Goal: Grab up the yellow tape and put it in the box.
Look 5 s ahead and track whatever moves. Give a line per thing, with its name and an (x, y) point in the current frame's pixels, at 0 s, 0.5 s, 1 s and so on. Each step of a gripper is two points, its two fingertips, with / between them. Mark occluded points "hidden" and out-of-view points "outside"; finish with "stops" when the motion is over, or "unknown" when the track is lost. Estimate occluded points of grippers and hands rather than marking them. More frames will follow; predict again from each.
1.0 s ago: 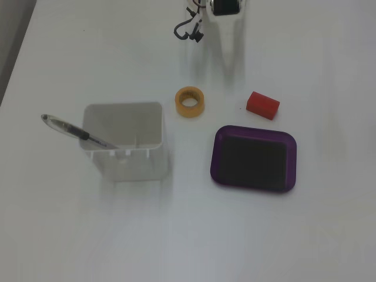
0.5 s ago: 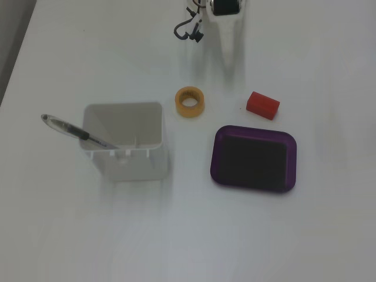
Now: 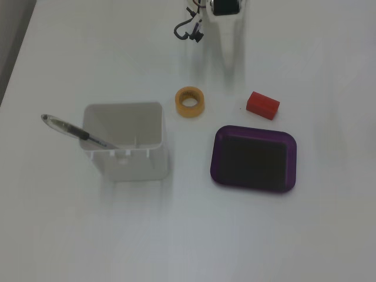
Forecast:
yellow tape roll: (190, 102) (190, 102) (190, 102) (190, 102) (190, 102) (190, 100) (193, 94) (207, 83) (261, 72) (276, 109) (260, 133)
gripper: (226, 67)/(226, 67) (226, 67)/(226, 67) (225, 67)/(225, 67) (208, 50)/(208, 50) (206, 60)/(206, 71) (202, 77)/(200, 92) (196, 79)/(193, 92) (196, 77)/(196, 77) (260, 59)/(260, 59) (272, 116)/(272, 117) (248, 134)/(248, 134)

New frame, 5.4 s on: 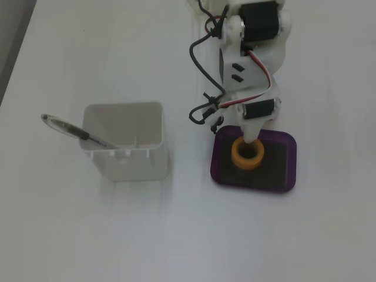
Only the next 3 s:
gripper: (248, 135)/(249, 139) (252, 100)/(257, 109) (240, 46)/(243, 51) (232, 54)/(235, 59) (232, 61)/(232, 65) (232, 57)/(232, 58) (231, 56)/(231, 56)

